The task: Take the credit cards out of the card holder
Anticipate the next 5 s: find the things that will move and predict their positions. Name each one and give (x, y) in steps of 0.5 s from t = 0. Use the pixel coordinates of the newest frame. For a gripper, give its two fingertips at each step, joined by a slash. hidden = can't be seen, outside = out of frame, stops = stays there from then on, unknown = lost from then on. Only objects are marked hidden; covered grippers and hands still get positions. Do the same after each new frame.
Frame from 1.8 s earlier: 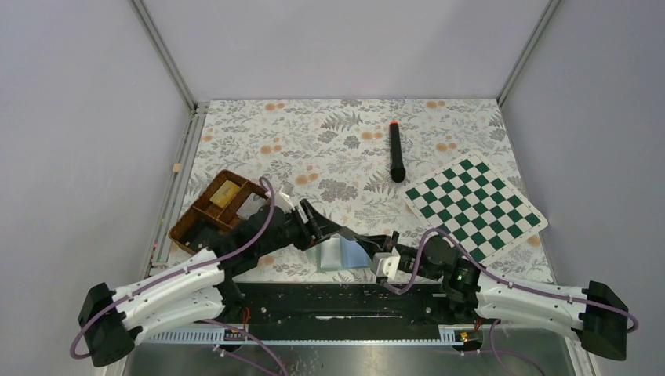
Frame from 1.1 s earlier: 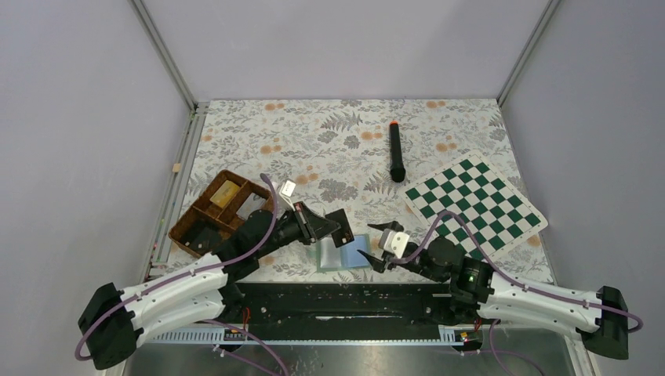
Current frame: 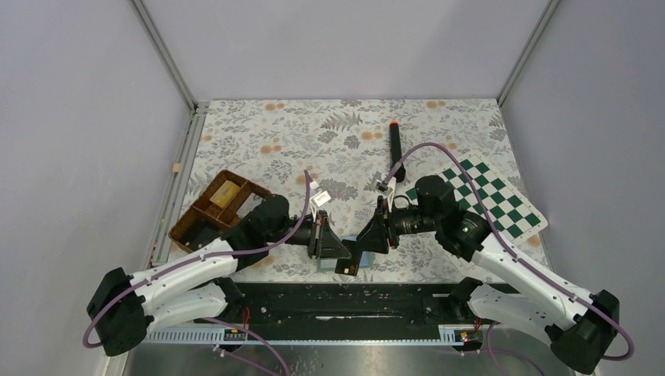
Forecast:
black credit card: (349, 259) (348, 251) (348, 215) (348, 203) (323, 194) (261, 191) (217, 220) (206, 236) stops
robot's left gripper: (352, 254)/(352, 254) (348, 244)/(351, 248) (330, 214)/(335, 214) (336, 210)/(338, 209) (328, 204)/(328, 204) (246, 193)/(246, 193) (212, 218)/(212, 218) (197, 221)/(197, 221) (192, 230)/(192, 230) (200, 224)/(200, 224) (200, 223)/(200, 223)
robot's right gripper: (354, 247)/(356, 239) (352, 239)/(352, 239) (358, 205)/(358, 205) (360, 194)/(360, 194) (359, 196)/(365, 200) (364, 205)/(375, 206) (360, 212)/(372, 213) (358, 211)/(371, 212) (357, 205)/(370, 206) stops

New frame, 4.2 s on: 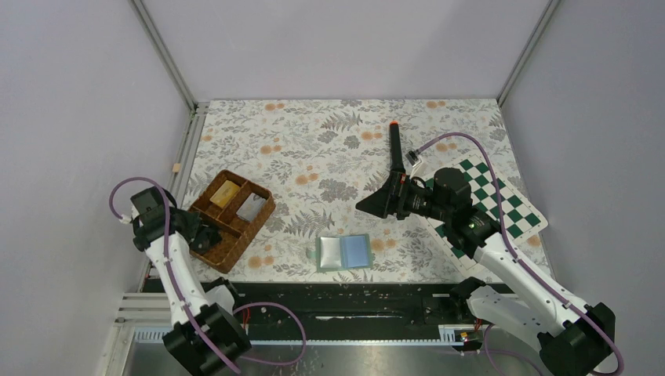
robot's left gripper: (199, 224)/(199, 224) (199, 224)/(199, 224) (202, 223)/(202, 223) (200, 226)/(200, 225) (197, 229)/(197, 228) (195, 230)/(196, 227) (189, 233)/(195, 221) (178, 221)/(186, 203) (194, 228)/(196, 222) (184, 239)/(187, 228) (197, 214)/(204, 201)

